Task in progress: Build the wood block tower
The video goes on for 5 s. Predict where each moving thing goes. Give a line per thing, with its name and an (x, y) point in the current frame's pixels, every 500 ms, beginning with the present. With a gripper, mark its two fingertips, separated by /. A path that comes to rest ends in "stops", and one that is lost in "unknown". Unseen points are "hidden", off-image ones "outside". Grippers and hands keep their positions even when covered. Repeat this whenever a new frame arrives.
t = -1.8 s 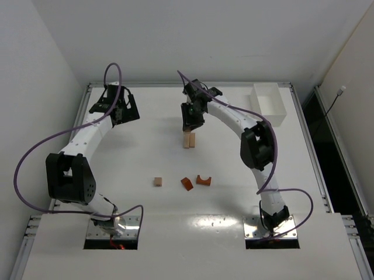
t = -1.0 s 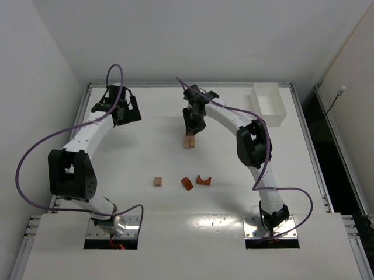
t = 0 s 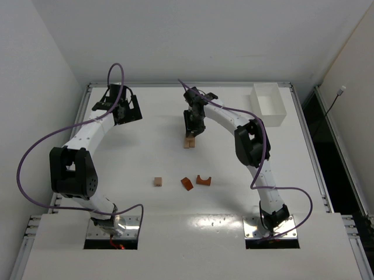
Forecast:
robot's left gripper: (119, 122)/(139, 118) (120, 123)/(139, 118) (121, 123)/(140, 118) (122, 124)/(140, 119) (123, 142)/(142, 137) (136, 175)/(153, 172) (150, 183)/(162, 182) (156, 181)/(167, 181) (159, 179)/(167, 180) (157, 182)/(164, 183) (158, 182)/(163, 182)
robot's right gripper: (188, 136)/(192, 136) (187, 135)/(191, 135) (188, 134)/(192, 134) (183, 135)/(196, 135) (199, 121)/(214, 117) (246, 139)/(263, 137) (252, 145)/(270, 144) (254, 145)/(272, 145) stops

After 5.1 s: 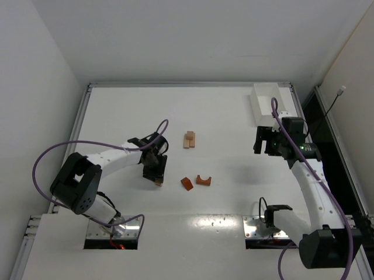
light wooden cube with dark marking: (158, 182) (164, 169) (177, 149) (186, 140) (188, 141) (188, 145) (189, 144) stops
robot's left gripper: (158, 182)/(163, 182) (163, 176)/(167, 176) (178, 142)/(182, 143) (188, 140)/(192, 140) (188, 143)/(192, 143) (189, 146)/(193, 146) (191, 143)/(195, 143) (190, 143)/(193, 143) (191, 141)/(195, 141) stops
robot's right gripper: (254, 147)/(272, 147) (254, 147)/(272, 148) (250, 146)/(267, 148) (252, 139)/(268, 142) (251, 138)/(267, 141) (251, 138)/(267, 141) (252, 138)/(267, 141) (251, 137)/(266, 140) stops

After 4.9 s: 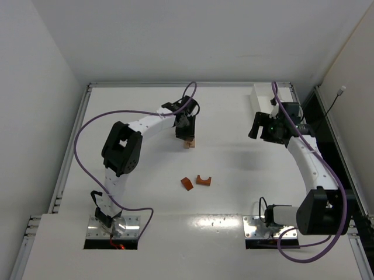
robot's left gripper: (189, 140)/(193, 140) (189, 141)/(193, 141) (184, 143)/(198, 143) (181, 133)/(197, 134) (105, 116)/(123, 108) (98, 124)/(114, 114) (101, 126)/(118, 116) (103, 126)/(119, 116) (105, 125)/(120, 115) (106, 127)/(122, 117) (107, 127)/(122, 118)
robot's right gripper: (250, 135)/(265, 137) (249, 134)/(265, 137) (249, 134)/(265, 137) (241, 140)/(256, 139) (213, 176)/(215, 162) (209, 194)/(206, 183) (201, 190)/(199, 182) (198, 183)/(197, 177) (204, 186)/(203, 181) stops

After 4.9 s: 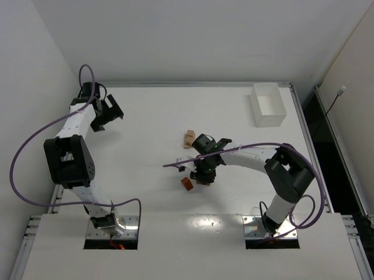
red-brown arch block: (203, 181) (194, 166) (186, 151) (179, 133) (184, 127) (176, 119) (168, 111) (169, 105) hidden hidden (167, 111)
robot's left gripper: (107, 127)/(122, 117) (107, 128)/(123, 118) (110, 131)/(128, 123) (130, 120)/(147, 127) (157, 116)/(167, 129) (158, 118)/(170, 119) (160, 116)/(171, 116) (161, 117)/(172, 117) (163, 118)/(174, 118) (164, 115)/(174, 115) (165, 115)/(171, 115)
robot's right gripper: (202, 184)/(202, 180) (201, 183)/(201, 182) (184, 152)/(184, 152) (178, 128)/(178, 128) (184, 128)/(184, 128) (177, 117)/(177, 117) (168, 109)/(168, 109) (169, 103)/(169, 103) (170, 106)/(170, 106) (166, 110)/(166, 110) (166, 110)/(167, 110)

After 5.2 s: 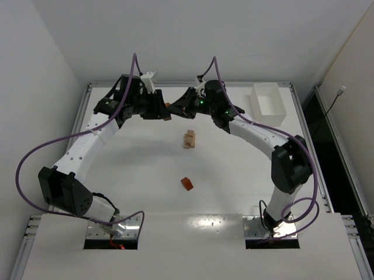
red-brown arch block: (167, 111) (165, 113) (167, 117) (184, 119) (187, 126) (187, 131) (187, 134) stops
robot's left gripper: (166, 115)/(171, 115) (165, 115)/(169, 115) (163, 122)/(167, 122) (183, 122)/(187, 122) (187, 129)/(191, 130) (186, 137)/(190, 138) (187, 136)/(191, 138) stops
robot's right gripper: (167, 110)/(167, 110) (167, 110)/(168, 110) (186, 99)/(196, 106) (243, 112)/(259, 111) (252, 123)/(268, 123) (251, 123)/(266, 123) (250, 126)/(265, 127) stops

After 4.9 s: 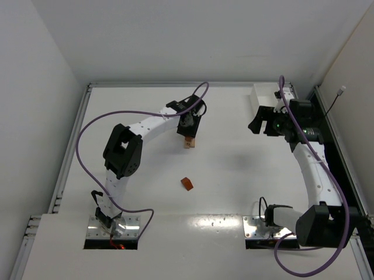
red-brown wedge block: (187, 184) (187, 184) (187, 184) (187, 184) (187, 184) (187, 184) (187, 184) (188, 182) (188, 141) (189, 123) (190, 131)
robot's left gripper: (189, 137)/(193, 138) (186, 136)/(198, 140) (171, 108)/(190, 111) (102, 105)/(121, 99) (94, 119)/(115, 112) (95, 120)/(116, 113) (97, 123)/(117, 117) (95, 124)/(115, 117) (104, 131)/(124, 124) (103, 119)/(123, 112) (103, 120)/(123, 113)
robot's right gripper: (249, 126)/(264, 126) (249, 126)/(264, 127) (232, 148)/(243, 141) (196, 170)/(203, 161) (185, 182)/(192, 174) (186, 186)/(194, 179) (180, 187)/(188, 180) (185, 184)/(188, 181) (179, 137)/(183, 134) (181, 115)/(185, 115) (187, 131)/(192, 131)

